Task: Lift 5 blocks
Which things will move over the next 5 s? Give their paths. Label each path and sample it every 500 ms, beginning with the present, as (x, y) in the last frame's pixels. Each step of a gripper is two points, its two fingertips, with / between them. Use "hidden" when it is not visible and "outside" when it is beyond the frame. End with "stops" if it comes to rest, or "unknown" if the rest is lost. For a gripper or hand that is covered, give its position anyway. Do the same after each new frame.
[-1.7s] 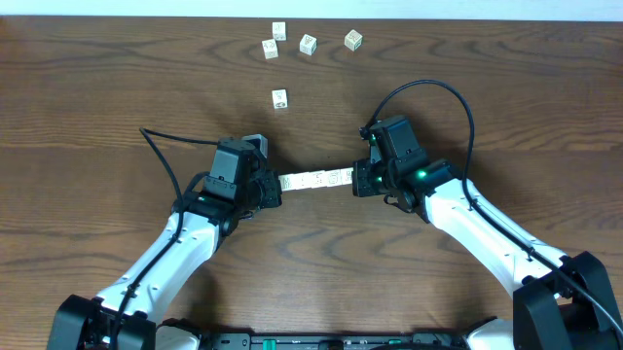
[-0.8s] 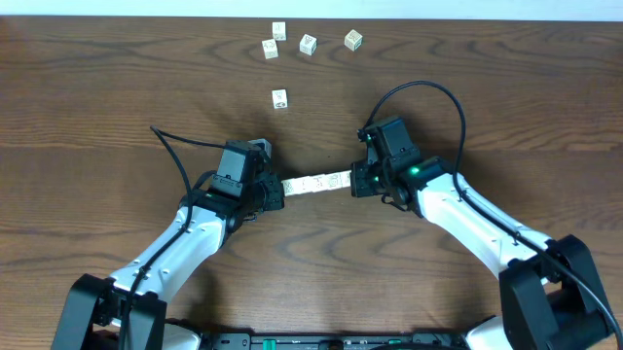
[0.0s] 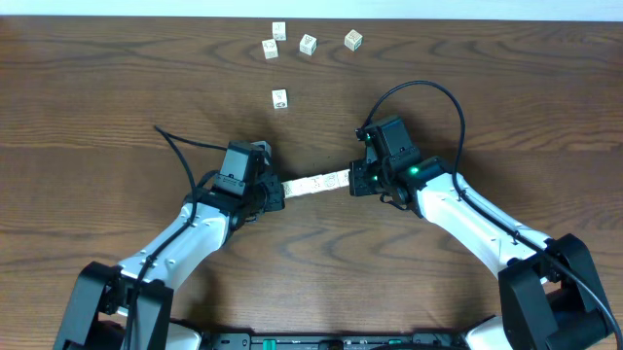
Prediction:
white picture block 1: (287, 190) (288, 191) (288, 192) (288, 194) (289, 195) (289, 197) (288, 198) (292, 199) (296, 200) stops
white picture block 2: (302, 187) (302, 188) (303, 189) (303, 192) (303, 194) (303, 196) (303, 197) (307, 199) (310, 200) stops
white picture block 3: (316, 184) (317, 185) (317, 186) (318, 189) (319, 192) (319, 194) (317, 197) (321, 199) (325, 200) stops
white block with green and red markings: (331, 181) (331, 183) (332, 184) (333, 187) (333, 190) (333, 193) (332, 196) (336, 198) (339, 200) stops
white picture block 5: (346, 178) (346, 180) (347, 182) (347, 185) (348, 188) (348, 192) (347, 195) (350, 198) (354, 200) (357, 198) (358, 197)
robot's left gripper: (283, 191)/(284, 190) (282, 190)/(284, 190) (286, 195)/(287, 194) (286, 195)/(287, 194) (286, 197)/(287, 197) (285, 201)/(286, 201) (283, 204)/(284, 203) (287, 205)/(289, 205) (290, 206)/(291, 206) stops
robot's right gripper: (351, 175)/(351, 175) (351, 179)/(351, 179) (352, 178)/(352, 178) (352, 182)/(352, 182) (353, 186)/(353, 186) (354, 191)/(354, 191) (352, 196)/(360, 195) (359, 206)/(360, 206) (363, 205)/(363, 205) (364, 202)/(364, 202) (367, 201)/(367, 201)

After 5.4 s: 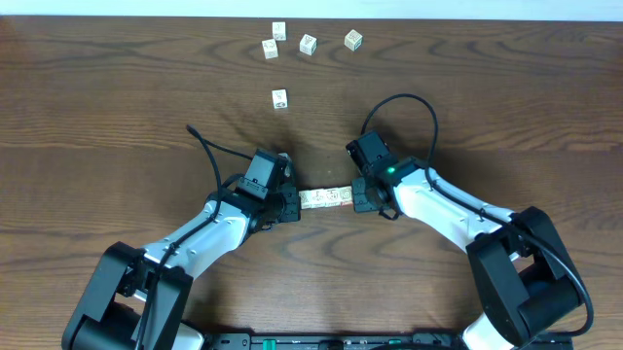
robot's left gripper: (296, 205)/(297, 205) (297, 206)/(298, 206) (291, 207)/(293, 207) (286, 207)/(291, 206) (284, 207)/(293, 206) (278, 207)/(297, 205) (281, 206)/(299, 204) (280, 206)/(299, 204) (279, 209)/(297, 208) (237, 193)/(238, 193) (102, 192)/(138, 181)
robot's right gripper: (370, 196)/(370, 196) (371, 198)/(371, 198) (366, 200)/(369, 200) (364, 200)/(371, 199) (367, 201)/(377, 200) (370, 200)/(385, 198) (374, 201)/(374, 201) (378, 202)/(378, 202) (419, 189)/(419, 189) (499, 168)/(501, 170) (478, 143)/(525, 164)

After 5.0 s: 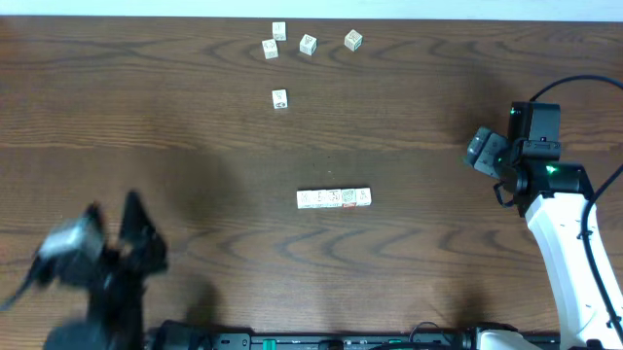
robot's left gripper: (102, 192)/(138, 181) (70, 228)/(117, 212) (70, 225)/(118, 206) (116, 199)/(157, 186) (133, 209)/(172, 198) (149, 204)/(188, 197) stops
robot's right gripper: (478, 143)/(525, 164) (471, 145)/(519, 166) (471, 145)/(519, 166) (471, 145)/(518, 166) (471, 145)/(518, 166) (471, 145)/(518, 166) (472, 146)/(520, 167) (529, 166)/(585, 193) (495, 182)/(548, 191) (457, 196)/(508, 199) (456, 197)/(508, 199)

